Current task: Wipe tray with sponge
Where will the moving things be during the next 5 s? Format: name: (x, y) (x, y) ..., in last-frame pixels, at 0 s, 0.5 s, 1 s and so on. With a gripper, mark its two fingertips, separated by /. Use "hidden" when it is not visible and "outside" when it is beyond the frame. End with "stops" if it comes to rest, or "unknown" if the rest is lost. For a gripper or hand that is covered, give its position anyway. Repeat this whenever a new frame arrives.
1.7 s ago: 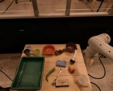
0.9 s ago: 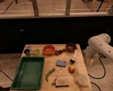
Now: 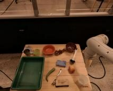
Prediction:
robot's right gripper: (85, 67)/(82, 54) (81, 68)/(77, 56) (76, 69)/(72, 57) (73, 70)/(69, 58) (72, 70)/(67, 58) (70, 70)/(65, 58) (69, 69)/(63, 58) (68, 69)/(62, 58) (67, 68)/(61, 59) stops

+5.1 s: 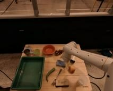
robot's right gripper: (66, 69)/(61, 59) (66, 69)/(61, 60) (66, 69)/(61, 60) (66, 69)/(61, 61) (66, 69)/(62, 61) (66, 68)/(62, 62) (65, 68)/(62, 63) (65, 68)/(63, 64) (65, 67)/(63, 64) (64, 67)/(62, 64) (64, 67)/(62, 64)

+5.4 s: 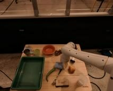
blue sponge: (59, 66) (58, 66) (57, 66) (56, 66) (54, 66) (51, 67) (49, 68) (46, 68) (43, 69) (42, 71) (40, 72)
robot's right gripper: (62, 66)/(61, 64) (61, 66)/(60, 64) (60, 66)/(58, 64) (58, 66)/(57, 64) (55, 65)/(54, 64) (53, 65)/(52, 65) (51, 66)/(50, 65) (47, 66)/(46, 66) (45, 68)/(44, 67) (44, 69)/(43, 68) (42, 70)/(41, 69)

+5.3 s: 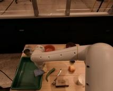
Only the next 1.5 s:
blue sponge: (39, 72) (37, 73) (35, 74) (33, 75)
robot's right gripper: (41, 70)/(39, 70) (39, 71)/(37, 71) (37, 72)/(35, 71) (35, 73)/(33, 72)

